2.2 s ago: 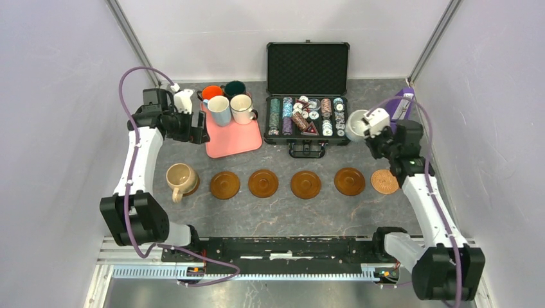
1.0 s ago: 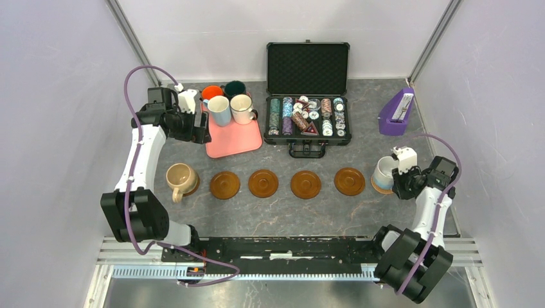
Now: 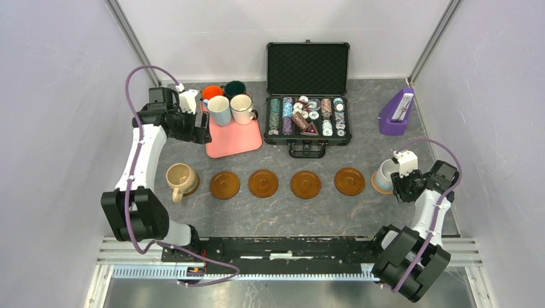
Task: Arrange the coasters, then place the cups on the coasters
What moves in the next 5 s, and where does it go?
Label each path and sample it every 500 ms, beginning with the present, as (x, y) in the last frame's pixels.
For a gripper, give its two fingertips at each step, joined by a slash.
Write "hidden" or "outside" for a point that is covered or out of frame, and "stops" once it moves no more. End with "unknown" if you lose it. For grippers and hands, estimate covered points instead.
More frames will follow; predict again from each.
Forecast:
robot's left gripper: (190, 135)/(211, 140) (193, 137)/(214, 140) (196, 136)/(216, 138) (196, 136)/(216, 138) (196, 136)/(216, 138) (197, 136)/(217, 138) (197, 136)/(217, 138) (197, 135)/(217, 138) (192, 110)/(213, 112) (235, 109)/(257, 108) (238, 108)/(258, 105)
robot's right gripper: (393, 191)/(402, 187) (402, 190)/(422, 176) (425, 174)/(436, 164) (411, 194)/(421, 186) (413, 188)/(422, 181) (409, 188)/(420, 178) (404, 193)/(418, 180) (405, 196)/(420, 183) (433, 159)/(457, 147) (417, 133)/(444, 124) (414, 127)/(442, 120)

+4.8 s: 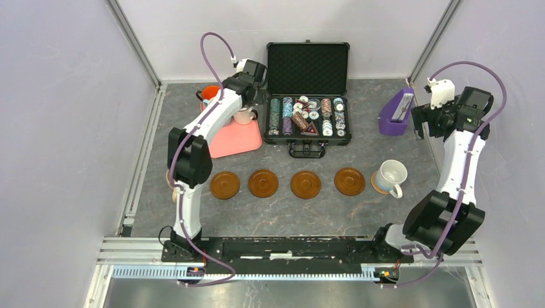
cream mug with black rim and handle: (243, 109) (243, 109) (243, 109) (243, 109) (243, 109) (243, 109) (242, 111) (241, 111) hidden (225, 137) (224, 148)
robot's left gripper: (236, 105)/(258, 101) (239, 110)/(256, 107) (239, 110)/(251, 108) (241, 111)/(256, 108) (244, 112)/(259, 108) (247, 117)/(256, 115) (244, 124)/(248, 123) (240, 120)/(248, 118) (242, 120)/(245, 119) (229, 139)/(232, 138) (217, 153)/(220, 152)
robot's right gripper: (416, 130)/(444, 122) (410, 126)/(438, 119) (405, 124)/(433, 115) (403, 122)/(430, 113) (402, 122)/(428, 113) (402, 122)/(428, 113) (400, 124)/(427, 116) (399, 125)/(425, 116) (398, 126)/(424, 117) (395, 130)/(420, 122) (391, 134)/(416, 125)

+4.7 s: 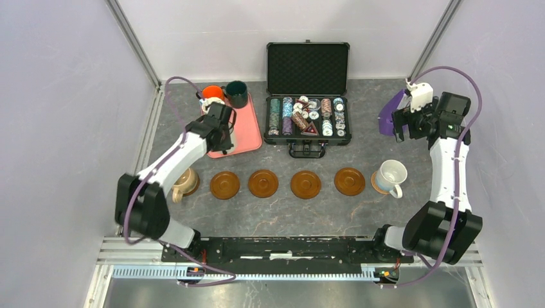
cream mug with black rim and handle: (225, 137) (223, 157) (222, 173) (224, 173) (225, 174) (223, 177) stops
robot's left gripper: (222, 146)/(225, 146) (216, 168)/(219, 167) (215, 180)/(218, 180) (216, 179)/(219, 179) (211, 180)/(223, 179) (208, 173)/(224, 172) (204, 151)/(227, 152) (181, 99)/(198, 99) (189, 92)/(198, 99) (195, 99)/(201, 111) (202, 106)/(205, 117)
robot's right gripper: (394, 130)/(419, 121) (389, 137)/(413, 127) (389, 138)/(413, 128) (388, 140)/(412, 129) (388, 141)/(412, 130) (388, 141)/(412, 130) (386, 141)/(410, 130) (366, 131)/(386, 118) (350, 122)/(368, 107) stops

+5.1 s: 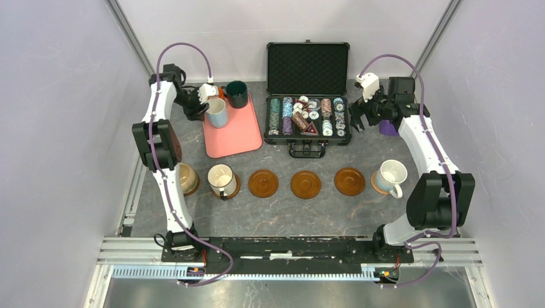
light blue mug with blue handle: (216, 112) (216, 112) (216, 112) (217, 113) (217, 114) (220, 117) (224, 120) stops
robot's left gripper: (203, 111)/(205, 120) (199, 101)/(203, 117) (201, 96)/(203, 114) (207, 99)/(207, 117) (206, 103)/(206, 119) (207, 112)/(208, 126) (214, 122)/(216, 134) (228, 130)/(230, 143) (228, 125)/(233, 139) (196, 117)/(214, 125) (181, 128)/(202, 130)
robot's right gripper: (350, 123)/(368, 109) (350, 124)/(368, 110) (350, 126)/(368, 112) (351, 127)/(369, 113) (350, 128)/(368, 114) (350, 131)/(368, 117) (349, 131)/(367, 117) (347, 130)/(365, 117) (315, 126)/(331, 109) (249, 127)/(262, 110) (229, 137)/(241, 123)

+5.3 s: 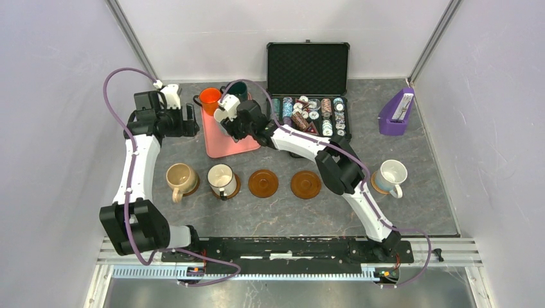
light blue mug with blue handle: (225, 122) (224, 121) (224, 121) (227, 123) (230, 126) (232, 128) (233, 129) (243, 127) (291, 122) (336, 141) (349, 163)
robot's left gripper: (178, 127)/(199, 128) (178, 125)/(198, 125) (178, 122)/(199, 122) (180, 119)/(200, 120) (181, 119)/(200, 119) (181, 119)/(200, 119) (181, 119)/(200, 119) (183, 118)/(202, 119) (179, 110)/(201, 111) (181, 109)/(203, 111) (184, 113)/(206, 115)
robot's right gripper: (229, 132)/(238, 122) (229, 127)/(234, 121) (230, 126)/(236, 119) (235, 126)/(237, 123) (242, 133)/(246, 128) (242, 138)/(248, 129) (244, 137)/(246, 135) (252, 137)/(254, 135) (299, 130)/(302, 128) (343, 159)/(347, 158) (352, 181)/(355, 180)

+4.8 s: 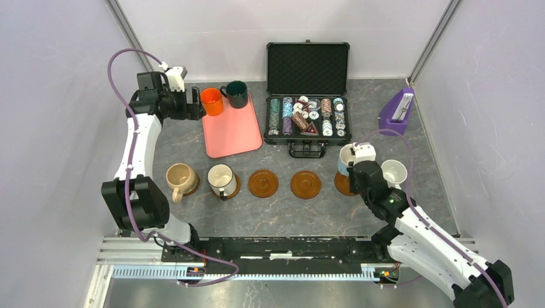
light blue mug with blue handle: (348, 160) (352, 170) (352, 170) (352, 170) (351, 172) (350, 173) (350, 174) (350, 174) (351, 174) stops
robot's left gripper: (184, 111)/(205, 113) (185, 115)/(206, 117) (186, 115)/(207, 117) (186, 116)/(208, 119) (188, 116)/(209, 119) (189, 116)/(210, 119) (190, 116)/(211, 119) (194, 115)/(215, 119) (197, 115)/(218, 119) (202, 105)/(222, 111) (187, 92)/(202, 104)
robot's right gripper: (350, 176)/(354, 175) (352, 186)/(356, 186) (350, 185)/(356, 185) (349, 191)/(355, 190) (351, 192)/(355, 192) (347, 194)/(360, 194) (339, 194)/(361, 190) (337, 195)/(357, 191) (341, 185)/(366, 180) (344, 162)/(371, 154) (332, 141)/(355, 126)

